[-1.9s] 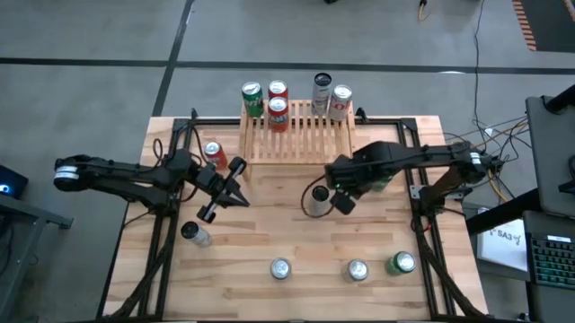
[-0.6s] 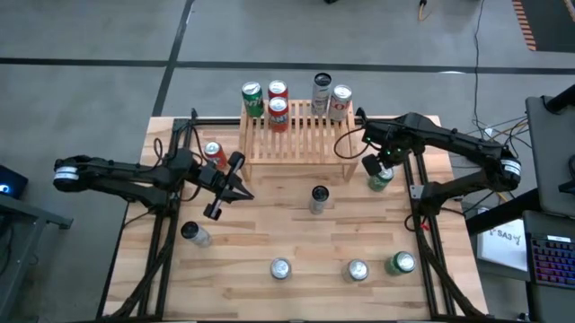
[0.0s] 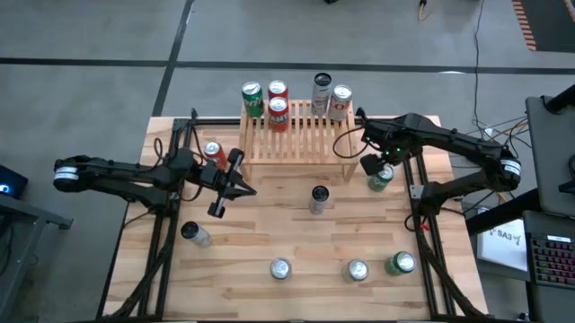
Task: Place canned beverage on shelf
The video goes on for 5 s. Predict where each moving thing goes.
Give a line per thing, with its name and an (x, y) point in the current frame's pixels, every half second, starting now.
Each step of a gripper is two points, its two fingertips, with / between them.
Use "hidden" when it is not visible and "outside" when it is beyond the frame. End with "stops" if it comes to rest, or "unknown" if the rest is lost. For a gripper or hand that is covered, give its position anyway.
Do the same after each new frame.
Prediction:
green soda can: (381, 179) (381, 179) (380, 178) (376, 168) (372, 158) (353, 154) (303, 164) (277, 167) (272, 168) (270, 171) (267, 173)
robot's left gripper: (256, 193)/(256, 193) (258, 187)/(258, 187) (258, 187)/(258, 187) (258, 188)/(258, 188) (259, 188)/(259, 188) (260, 181)/(260, 181) (264, 172)/(263, 184) (270, 158)/(273, 179) stops
robot's right gripper: (376, 168)/(390, 162) (376, 175)/(394, 167) (373, 178)/(389, 171) (374, 174)/(389, 168) (367, 154)/(382, 147) (350, 150)/(362, 142) (299, 171)/(307, 156) (276, 173)/(282, 156) (271, 173)/(277, 155) (266, 171)/(273, 154) (263, 173)/(271, 152)

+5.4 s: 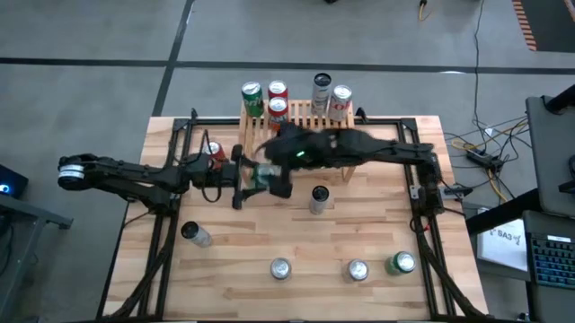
green soda can: (265, 176) (238, 188) (224, 190) (231, 187) (233, 186) (234, 185) (233, 185) (233, 184) (237, 170) (244, 148) (250, 140)
robot's left gripper: (268, 169)/(267, 189) (241, 182)/(233, 204) (236, 183)/(228, 204) (242, 178)/(237, 199) (243, 178)/(238, 199) (244, 176)/(239, 197) (245, 177)/(239, 200) (245, 174)/(239, 199) (241, 162)/(241, 188) (231, 147)/(238, 171) (222, 143)/(230, 168)
robot's right gripper: (260, 172)/(265, 147) (256, 191)/(255, 163) (238, 201)/(236, 173) (231, 200)/(230, 172) (229, 195)/(229, 174) (228, 199)/(227, 171) (226, 195)/(226, 173) (226, 194)/(226, 172) (228, 178)/(231, 157) (237, 140)/(245, 123) (243, 137)/(254, 122)

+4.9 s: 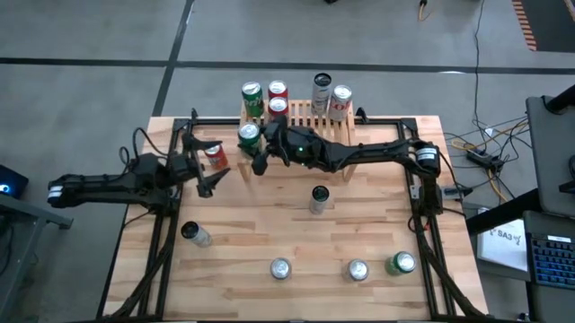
green soda can: (250, 140) (252, 140) (254, 140) (255, 140) (254, 140) (254, 141) (254, 142) (254, 142) (254, 140) (253, 133) (253, 128)
robot's left gripper: (223, 143)/(231, 168) (222, 143)/(230, 168) (222, 143)/(230, 167) (227, 145)/(234, 169) (230, 146)/(238, 171) (234, 148)/(240, 171) (246, 162)/(247, 166) (254, 161)/(254, 161) (257, 154)/(257, 154) (254, 142)/(254, 142) (257, 146)/(257, 146)
robot's right gripper: (241, 140)/(250, 125) (243, 140)/(254, 126) (244, 140)/(256, 125) (244, 139)/(255, 124) (241, 136)/(253, 120) (245, 137)/(256, 118) (262, 150)/(264, 144) (263, 151)/(263, 151) stops

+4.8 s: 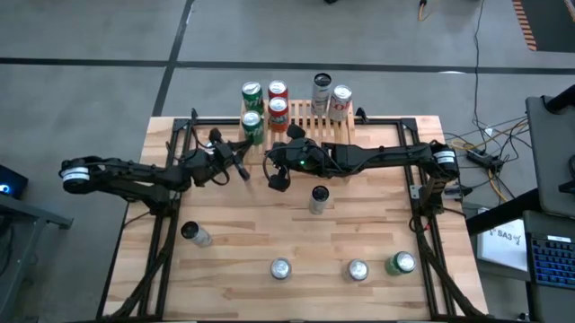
robot's left gripper: (253, 140)/(253, 140) (260, 151)/(260, 151) (256, 142)/(256, 142) (255, 139)/(255, 139) (255, 137)/(255, 137) (252, 133)/(252, 133) (255, 137)/(255, 137) (259, 136)/(259, 136) (260, 136)/(260, 136) (260, 129)/(260, 129) (256, 132)/(256, 132)
robot's right gripper: (266, 152)/(266, 152) (268, 154)/(268, 154) (270, 156)/(270, 156) (270, 156)/(270, 156) (270, 156)/(270, 156) (270, 156)/(270, 156) (270, 157)/(270, 157) (271, 157)/(271, 157) (278, 159)/(278, 159) stops

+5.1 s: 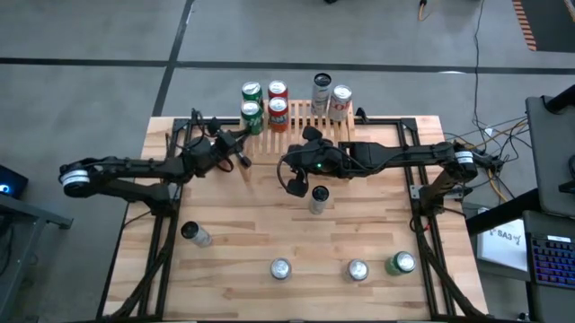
robot's left gripper: (252, 129)/(252, 129) (243, 124)/(243, 124) (242, 120)/(242, 120) (243, 120)/(243, 120) (254, 132)/(254, 132) (250, 128)/(250, 128) (255, 148)/(255, 148) (249, 150)/(249, 150) (251, 151)/(251, 151) (256, 124)/(256, 124) (251, 102)/(251, 102)
robot's right gripper: (282, 158)/(282, 158) (282, 158)/(282, 157) (283, 154)/(283, 154) (283, 154)/(283, 154) (283, 154)/(283, 154) (283, 155)/(283, 155) (284, 156)/(284, 156) (290, 183)/(290, 183) (289, 182)/(289, 182) (289, 175)/(289, 175) (289, 174)/(289, 174)

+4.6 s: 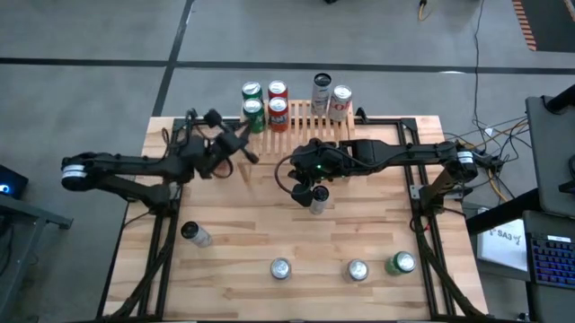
robot's left gripper: (256, 117)/(256, 117) (251, 102)/(251, 102) (248, 103)/(248, 103) (248, 102)/(248, 102) (243, 145)/(243, 145) (232, 170)/(232, 170) (234, 172)/(234, 172) (232, 169)/(232, 169) stops
robot's right gripper: (289, 175)/(289, 175) (289, 174)/(289, 174) (289, 174)/(289, 174) (289, 174)/(289, 174) (289, 192)/(289, 192) (331, 218)/(331, 218) (352, 222)/(352, 222) (344, 219)/(348, 216) (322, 201)/(336, 192) (315, 199)/(329, 189) (312, 197)/(325, 187)

